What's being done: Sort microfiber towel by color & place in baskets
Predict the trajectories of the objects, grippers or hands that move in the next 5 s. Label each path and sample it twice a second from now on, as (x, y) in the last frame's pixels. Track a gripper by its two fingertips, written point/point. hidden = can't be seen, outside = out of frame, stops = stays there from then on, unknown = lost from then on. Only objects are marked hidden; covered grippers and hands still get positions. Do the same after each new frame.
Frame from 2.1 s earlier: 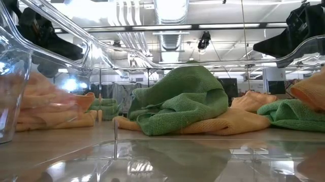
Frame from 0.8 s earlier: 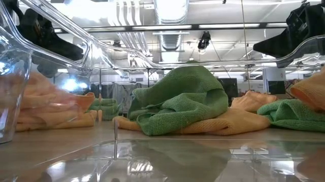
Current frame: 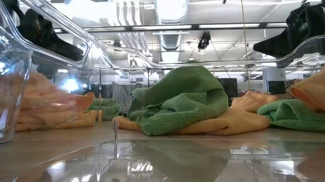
left gripper: (84, 56)/(50, 78) (84, 55)/(50, 79) (84, 54)/(49, 79) (84, 54)/(49, 79) (84, 53)/(49, 79) (83, 43)/(51, 73) (78, 15)/(54, 49) outside outside outside outside
right gripper: (253, 48)/(280, 68) (253, 48)/(280, 68) (253, 48)/(280, 67) (252, 49)/(281, 68) (252, 47)/(282, 68) (253, 38)/(284, 61) (252, 18)/(283, 34) (249, 8)/(280, 18) outside outside (256, 11)/(278, 5)

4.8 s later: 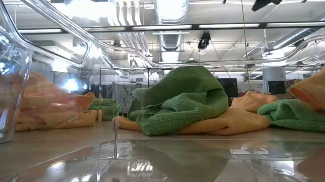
left gripper: outside outside outside (116, 14)/(97, 1) (125, 34)/(108, 20) (141, 59)/(123, 58) (151, 67)/(131, 68) (161, 70)/(141, 71) (172, 73)/(152, 74) (172, 74)/(152, 76) (174, 76)/(152, 78)
right gripper: (252, 10)/(277, 4) (261, 13)/(280, 6) (263, 14)/(280, 6) (263, 14)/(281, 7) (262, 14)/(282, 7) (261, 14)/(283, 7) (259, 15)/(283, 7) (259, 15)/(283, 7) (259, 15)/(283, 7) (262, 17)/(285, 7) (265, 19)/(286, 7)

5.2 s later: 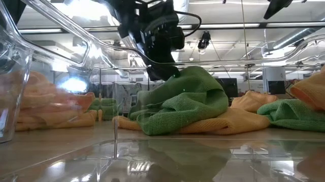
green microfiber towel: (180, 103) (182, 107) (183, 105) (182, 104) (175, 94) (163, 77) (144, 58) (102, 29) (72, 19) (43, 2) (28, 16)
left gripper: (178, 77)/(154, 81) (178, 93)/(171, 93) (181, 85)/(175, 86) (181, 81)/(175, 82) (172, 56)/(166, 57) (157, 17)/(150, 18) outside outside outside outside outside
right gripper: (265, 19)/(286, 7) (265, 19)/(286, 7) (265, 19)/(286, 7) (265, 19)/(286, 7) (265, 19)/(286, 6) (265, 19)/(284, 6) (265, 19)/(286, 7) (263, 21)/(288, 8) (260, 27)/(286, 10) (257, 33)/(284, 13) (261, 35)/(275, 14)

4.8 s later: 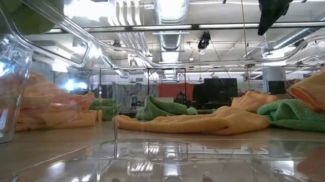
green microfiber towel: (29, 15) (25, 16) (23, 18) (20, 21) (18, 25) stops
left gripper: outside outside outside outside outside outside (49, 41)/(25, 35) (49, 52)/(21, 52) (41, 64)/(13, 63) (37, 75)/(11, 74) (38, 82)/(13, 81)
right gripper: (260, 35)/(284, 15) (264, 34)/(261, 13) (264, 34)/(261, 13) (263, 34)/(261, 13) (262, 34)/(260, 13) (261, 34)/(259, 12) (260, 33)/(257, 12) (240, 23)/(267, 15) (240, 23)/(267, 15) (241, 23)/(268, 15) (242, 24)/(268, 16)

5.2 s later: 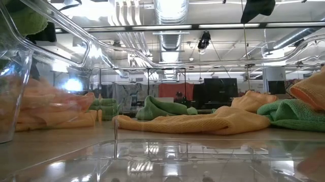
orange microfiber towel: (42, 98) (43, 104) (42, 104) (67, 81) (98, 54) (130, 26) (137, 30) (111, 19) (187, 36) (249, 68) (208, 116)
left gripper: (39, 83)/(14, 83) (36, 95)/(27, 95) (38, 89)/(33, 89) outside outside outside outside outside outside outside outside
right gripper: (243, 24)/(269, 16) (243, 24)/(268, 16) (243, 24)/(267, 15) (242, 24)/(265, 14) (241, 24)/(262, 13) (240, 24)/(259, 12) (239, 25)/(260, 13) (239, 25)/(262, 13) (241, 26)/(265, 14) outside outside

